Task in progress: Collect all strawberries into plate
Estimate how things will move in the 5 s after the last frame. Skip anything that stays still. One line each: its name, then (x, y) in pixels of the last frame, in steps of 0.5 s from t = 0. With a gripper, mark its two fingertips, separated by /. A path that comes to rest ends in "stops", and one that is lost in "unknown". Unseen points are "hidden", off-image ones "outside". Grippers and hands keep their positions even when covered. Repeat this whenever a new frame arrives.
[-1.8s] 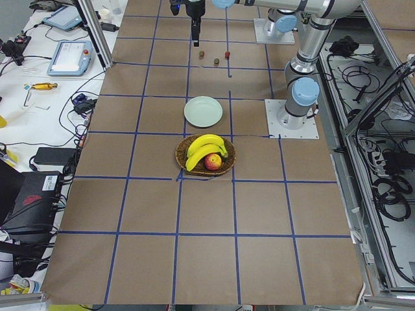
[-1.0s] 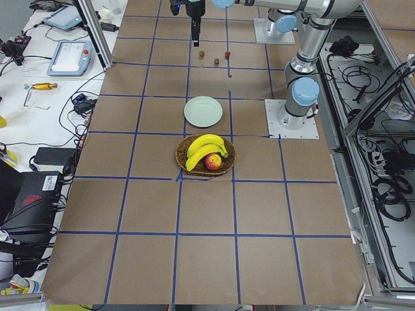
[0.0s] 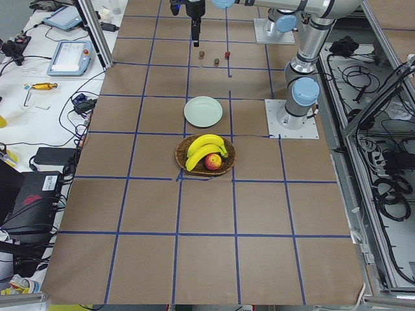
red strawberry with green top: (202, 54) (202, 54) (202, 54) (202, 54) (202, 54) (202, 54) (202, 54) (199, 57) (199, 61) (202, 70) (204, 75)
robot's right gripper: outside outside (194, 12)/(194, 3) (202, 40)/(201, 31) (203, 52)/(202, 43) (200, 56)/(201, 48) (202, 58)/(203, 52) (199, 56)/(200, 53) (200, 66)/(200, 62) (205, 76)/(205, 71) (207, 64)/(206, 53)

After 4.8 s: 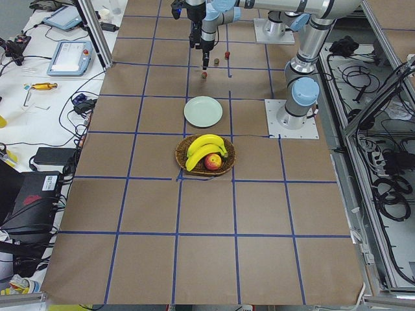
dark strawberry with green top: (217, 62) (217, 62) (217, 62) (217, 62) (217, 62) (217, 62) (215, 62) (213, 62) (211, 66) (209, 69) (209, 69)
robot's right gripper: (205, 67)/(205, 58) (213, 63)/(210, 53) (217, 63)/(214, 53) (219, 64)/(217, 56) (218, 64)/(217, 60) (218, 65)/(217, 60) (218, 65)/(216, 61) (213, 65)/(212, 61) (210, 69)/(210, 66) (209, 71)/(209, 64) (215, 60)/(212, 49)

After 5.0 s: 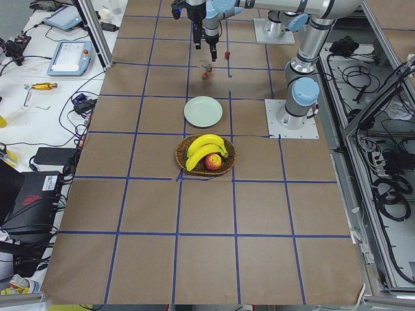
bright red strawberry: (227, 54) (227, 54) (227, 54) (227, 54) (220, 57) (214, 60) (209, 64) (212, 75) (212, 78) stops
robot's right gripper: (214, 60)/(212, 49) (220, 56)/(217, 45) (229, 58)/(225, 48) (231, 59)/(227, 50) (228, 58)/(227, 54) (220, 58)/(220, 55) (209, 67)/(210, 64) (214, 79)/(214, 75) (214, 80)/(214, 74) (210, 54)/(208, 43) (206, 14)/(202, 4)

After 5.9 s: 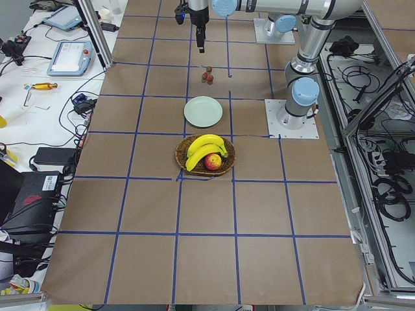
dark strawberry with green top: (209, 69) (209, 69) (209, 69) (209, 69) (209, 69) (209, 69) (209, 69) (209, 69) (209, 69) (205, 68) (196, 68)
robot's left gripper: (202, 53)/(203, 41) (202, 55)/(203, 43) (201, 63)/(203, 51) (205, 72)/(206, 61) (203, 75)/(203, 64) (209, 71)/(203, 63) (214, 72)/(203, 66) (213, 73)/(202, 67) (212, 71)/(207, 69) (206, 68)/(203, 65) (198, 71)/(195, 67)

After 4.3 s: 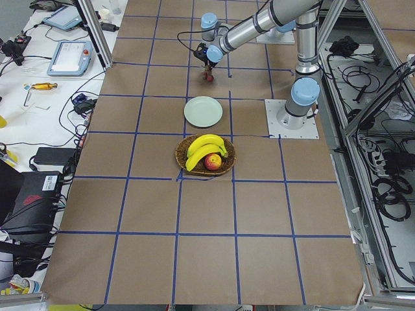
red strawberry with green top: (204, 75) (204, 75) hidden hidden hidden hidden hidden (206, 76) (204, 75) (202, 74) (205, 85)
dark strawberry with green top: (209, 69) (199, 67) (199, 80) (204, 99) (207, 108) (211, 116) stops
robot's left gripper: (211, 70)/(207, 68) (200, 67)/(196, 64) (199, 81)/(197, 78) (206, 105)/(205, 101) (207, 108)/(206, 102) (202, 89)/(198, 79) (206, 77)/(203, 67) (208, 80)/(207, 73) (207, 80)/(207, 76) (205, 78)/(204, 74) (205, 81)/(205, 78)

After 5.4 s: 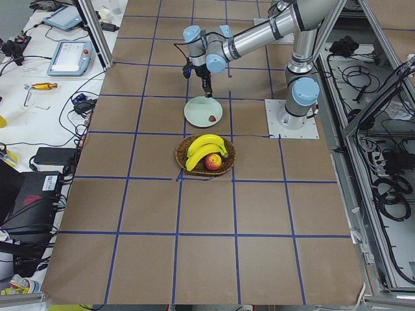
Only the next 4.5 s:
red strawberry with green top: (208, 95) (211, 103) (214, 111) (216, 115) stops
bright red strawberry: hidden hidden (208, 78) (208, 78) (208, 76) (206, 79) (203, 86) (201, 93) (202, 103) (202, 109)
robot's left gripper: (211, 99)/(211, 96) (211, 112)/(212, 106) (206, 90)/(204, 79) (210, 75)/(205, 66) (211, 79)/(207, 72) (210, 79)/(208, 76) (204, 83)/(203, 79) (202, 106)/(202, 102) (202, 109)/(201, 102) (192, 74)/(193, 62)

